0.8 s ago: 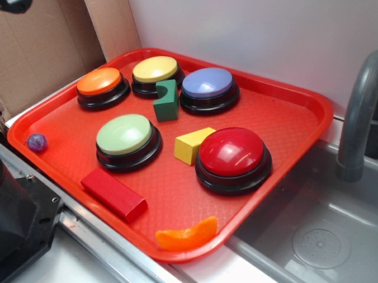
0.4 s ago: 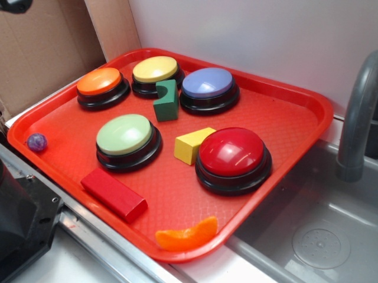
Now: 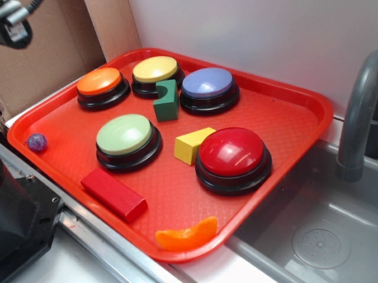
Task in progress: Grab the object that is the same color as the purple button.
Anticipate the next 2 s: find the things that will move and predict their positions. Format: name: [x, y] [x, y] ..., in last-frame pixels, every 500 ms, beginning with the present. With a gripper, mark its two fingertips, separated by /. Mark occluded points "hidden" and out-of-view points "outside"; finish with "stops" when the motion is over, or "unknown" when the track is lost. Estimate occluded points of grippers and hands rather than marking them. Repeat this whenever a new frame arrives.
robot's right gripper: outside/[24, 45] [10, 66]/[37, 79] [41, 114]/[62, 130] [43, 132]/[61, 149] [34, 138]/[49, 153]

